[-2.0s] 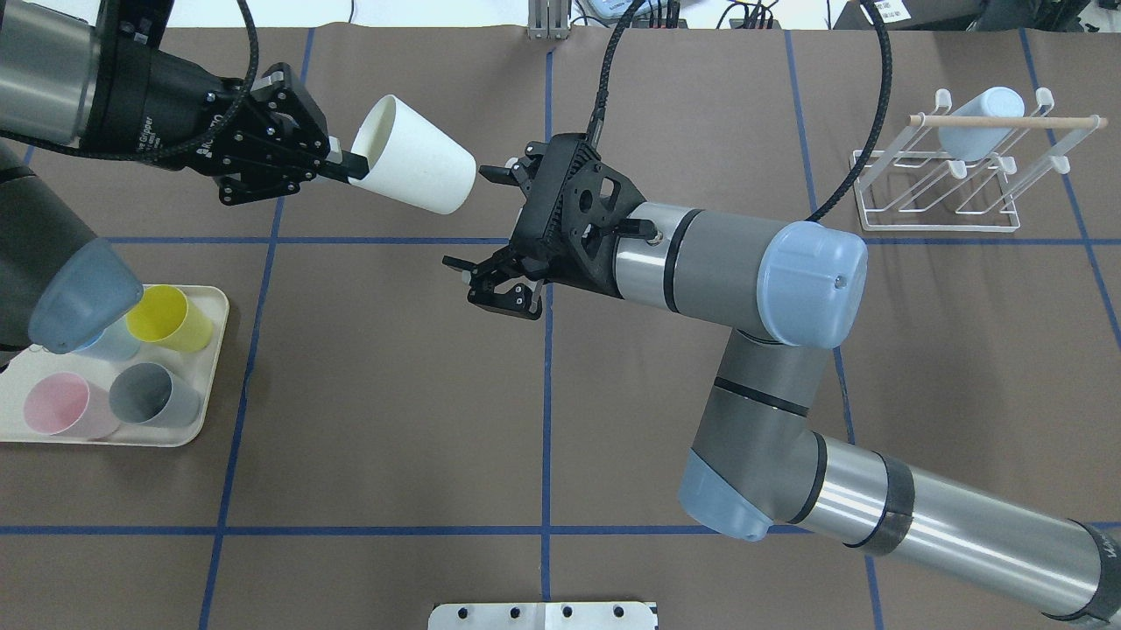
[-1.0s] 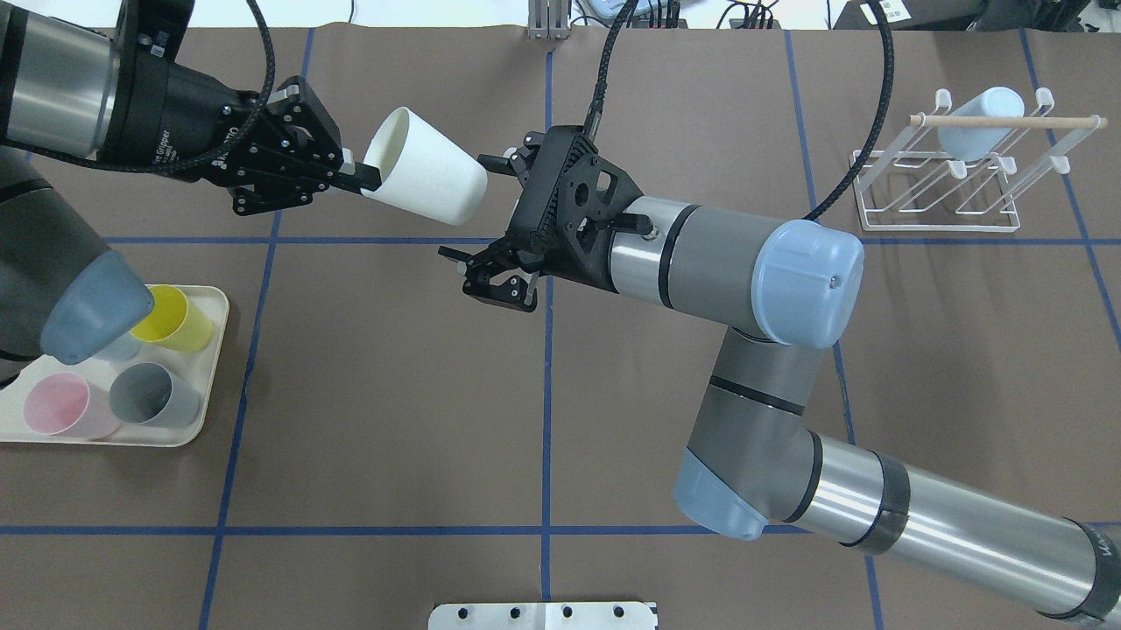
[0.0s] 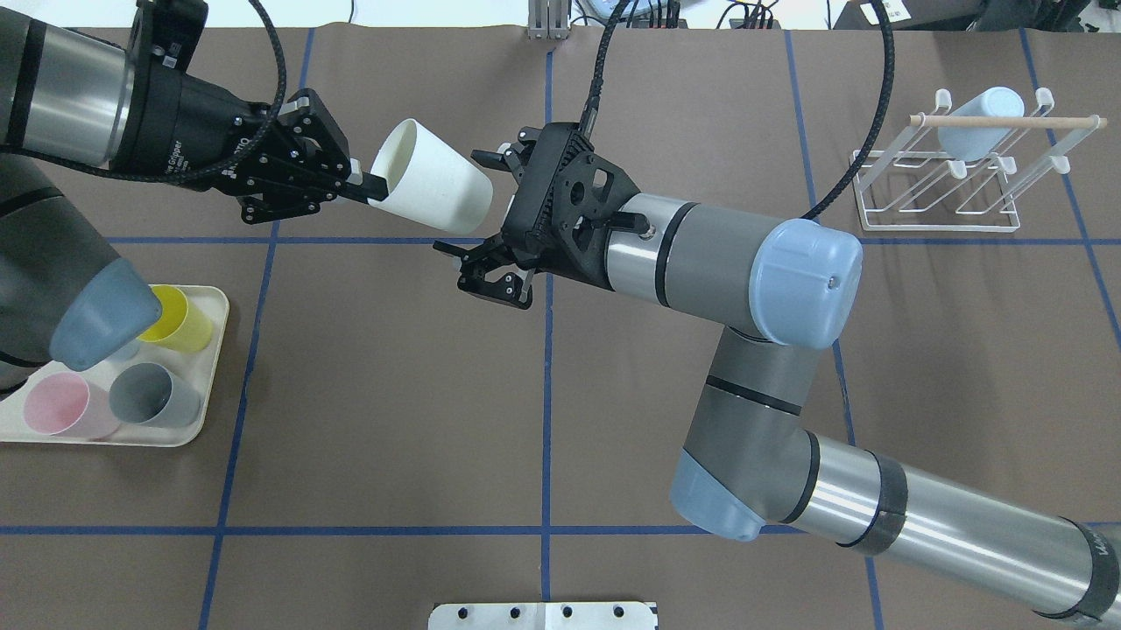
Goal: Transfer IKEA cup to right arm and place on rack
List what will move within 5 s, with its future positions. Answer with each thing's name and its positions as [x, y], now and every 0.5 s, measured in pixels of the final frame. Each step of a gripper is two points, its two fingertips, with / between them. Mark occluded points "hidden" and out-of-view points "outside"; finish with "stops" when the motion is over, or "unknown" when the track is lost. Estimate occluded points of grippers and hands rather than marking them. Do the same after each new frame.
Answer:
white cup: [433, 178] [434, 180] [434, 180] [436, 179] [473, 159] [581, 122] [759, 122] [918, 124] [1035, 120] [1079, 116] [1059, 126]
robot's left gripper: [382, 192]/[383, 191] [385, 195]/[386, 194] [385, 195]/[386, 194] [383, 196]/[386, 192] [305, 204]/[345, 155] [151, 207]/[196, 181] outside/[40, 219] outside/[3, 250] outside stops
robot's right gripper: [441, 246]/[475, 163] [437, 241]/[469, 163] [438, 233]/[465, 168] [443, 231]/[468, 170] [470, 210]/[496, 152] [580, 169]/[603, 112] [768, 165]/[785, 105] [948, 147]/[954, 85] [1113, 129]/[1097, 73] outside [1119, 123]/[1077, 87]

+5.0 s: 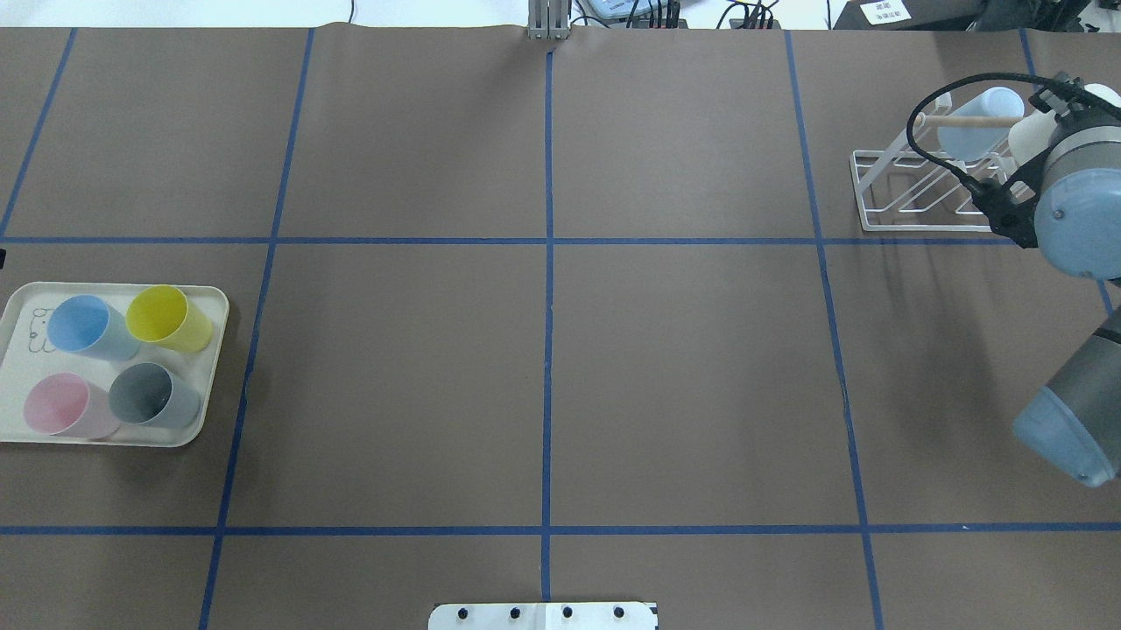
white cup: [1058, 126] [1039, 132] [1026, 144] [1013, 157] [996, 176] [988, 185] [988, 185] hidden [988, 185] stops
robot's left gripper: outside outside outside outside outside/[0, 259] outside outside outside outside outside/[37, 270] [16, 300]/[80, 300]
robot's right gripper: [1118, 123]/[1075, 87] [1088, 128]/[1044, 96] [1073, 140]/[1031, 109] [1057, 155]/[1015, 124] [1048, 163]/[998, 127] [1046, 165]/[988, 123] [981, 154]/[937, 101] [887, 183]/[891, 108] [772, 196]/[822, 128] [710, 237]/[761, 178] [698, 239]/[751, 180]

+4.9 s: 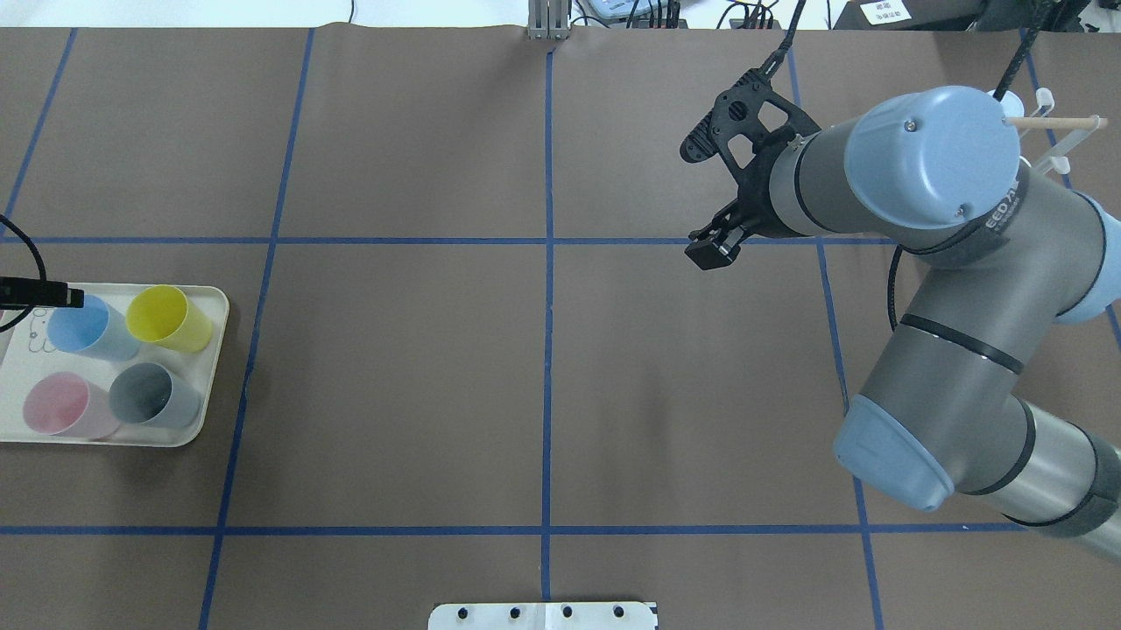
light blue cup: [93, 327] [93, 327] [93, 327] [93, 327] [93, 327] [93, 327] [61, 279] [88, 194] [147, 127] [291, 122] [422, 149]
robot's left gripper: [9, 295]/[74, 295] [28, 309]/[74, 309] [26, 322]/[57, 321] [34, 324]/[57, 323] [47, 323]/[64, 323] [55, 322]/[57, 322] [3, 277]/[4, 277] [4, 210]/[5, 210] [80, 125]/[80, 124] [238, 141]/[239, 140] [401, 177]/[402, 175]
robot's right gripper: [699, 240]/[751, 180] [698, 238]/[751, 179] [699, 241]/[751, 181] [700, 246]/[752, 187] [700, 249]/[751, 190] [700, 250]/[752, 191] [687, 246]/[737, 186] [639, 235]/[684, 175] [600, 239]/[638, 177] [576, 252]/[607, 183] [545, 262]/[575, 187]

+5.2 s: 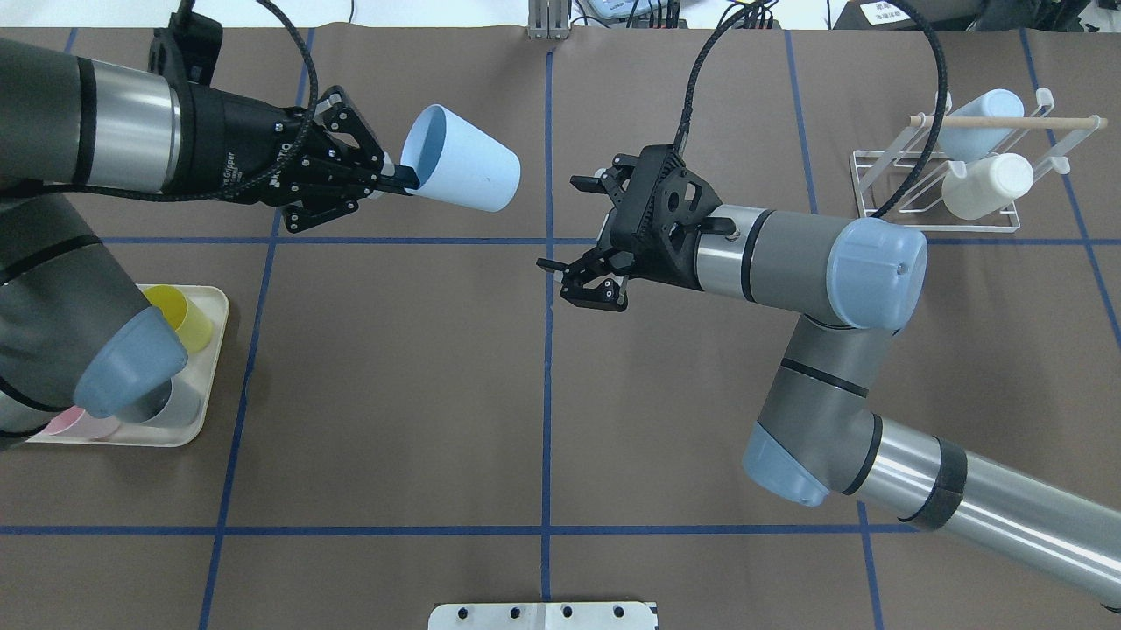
light blue cup: [461, 159] [497, 192] [503, 197] [504, 198] [505, 197] [508, 196] [508, 196] [508, 196] [509, 192] [533, 166] [637, 123]
robot's left gripper: [421, 184]/[422, 183] [451, 212]/[452, 211] [456, 216]/[457, 215] [456, 216]/[457, 215] [457, 215]/[458, 214] [458, 214]/[459, 213] [458, 214]/[459, 213] [459, 214]/[460, 213] [442, 230]/[468, 193] [377, 225]/[420, 165] [249, 230]/[299, 194]
robot's right gripper: [538, 261]/[568, 186] [521, 258]/[550, 179] [516, 262]/[544, 181] [515, 260]/[543, 178] [516, 254]/[542, 175] [516, 255]/[541, 176] [515, 254]/[540, 177] [515, 246]/[535, 181] [518, 240]/[536, 182] [539, 215]/[559, 158] [628, 156]/[653, 102]

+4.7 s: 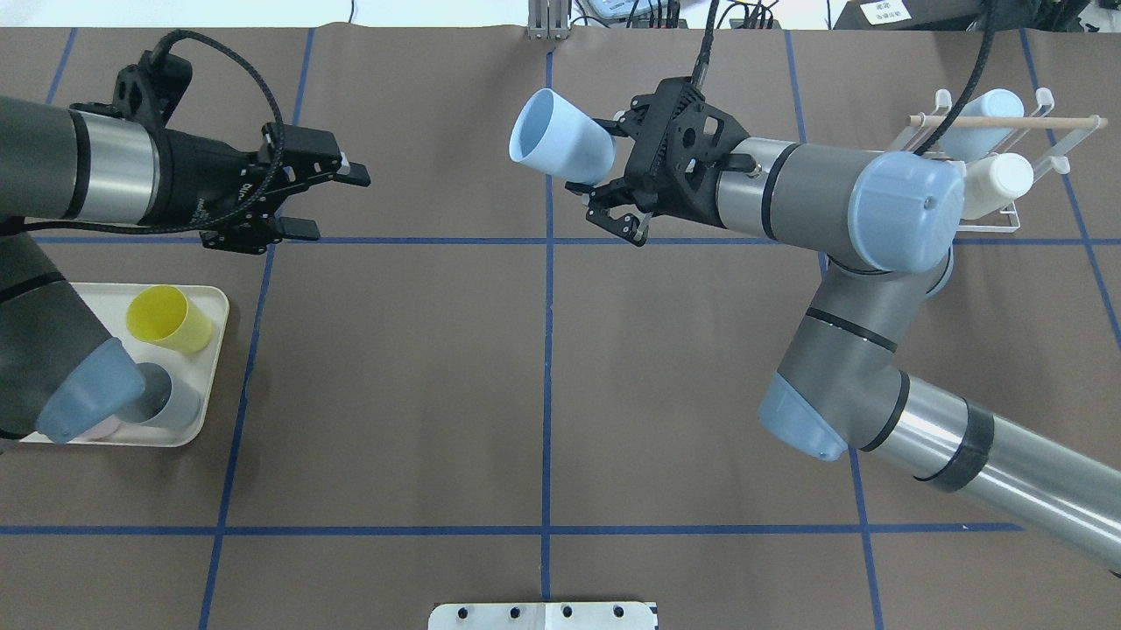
light blue cup: [562, 138] [710, 108] [870, 96] [1042, 126] [1118, 152] hidden [1102, 151] [1093, 153] [1080, 155] [1073, 153] [1068, 156]
robot's left gripper: [321, 226]/[365, 176] [172, 234]/[226, 208] [14, 237]/[73, 225] outside/[24, 237] outside/[25, 238] outside/[27, 237] stops
robot's right gripper: [572, 186]/[594, 131] [701, 140]/[725, 83] [893, 129]/[909, 68] [1085, 143]/[1085, 84] outside outside outside outside/[1119, 105] outside/[1100, 116] outside/[1080, 120] [1111, 153]/[1064, 124]

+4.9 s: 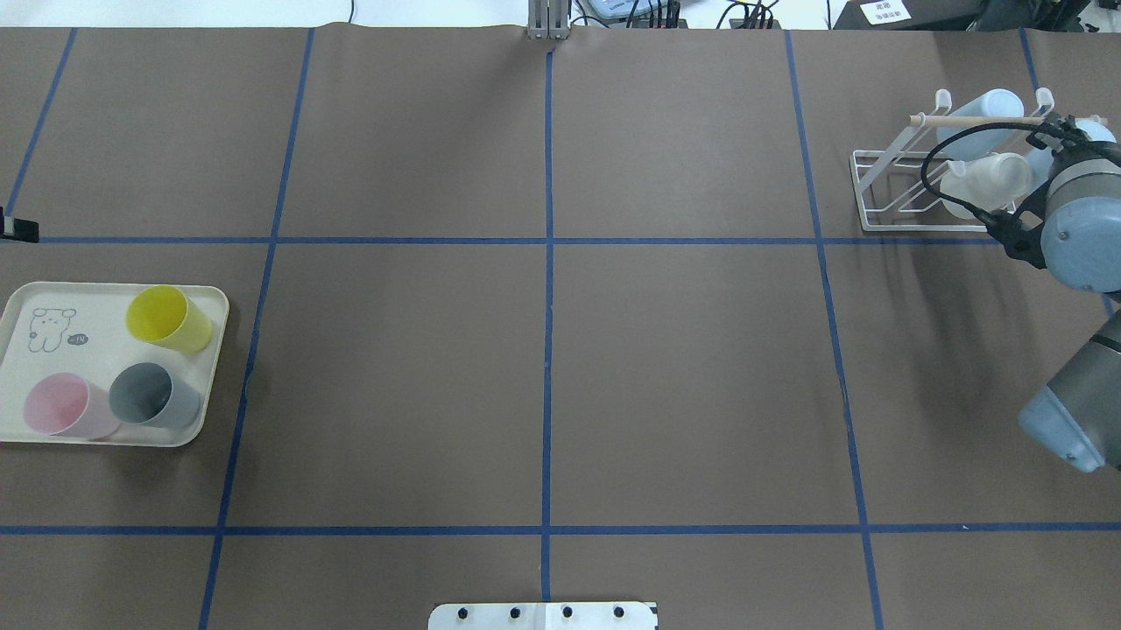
robot's left gripper: outside/[32, 234] outside/[33, 233] outside/[32, 233] outside/[32, 233] outside/[33, 230] [2, 250]/[66, 247] [64, 271]/[129, 270] [107, 286]/[169, 287] [108, 294]/[162, 294] [110, 307]/[150, 307] [130, 315]/[145, 315]
robot's right gripper: [1113, 152]/[1068, 124] [1115, 160]/[1054, 122] [1096, 148]/[1038, 107] [1009, 177]/[988, 113] [906, 203]/[932, 128] [818, 212]/[864, 151] [756, 240]/[797, 184] [728, 245]/[767, 187] [723, 251]/[761, 193] stops

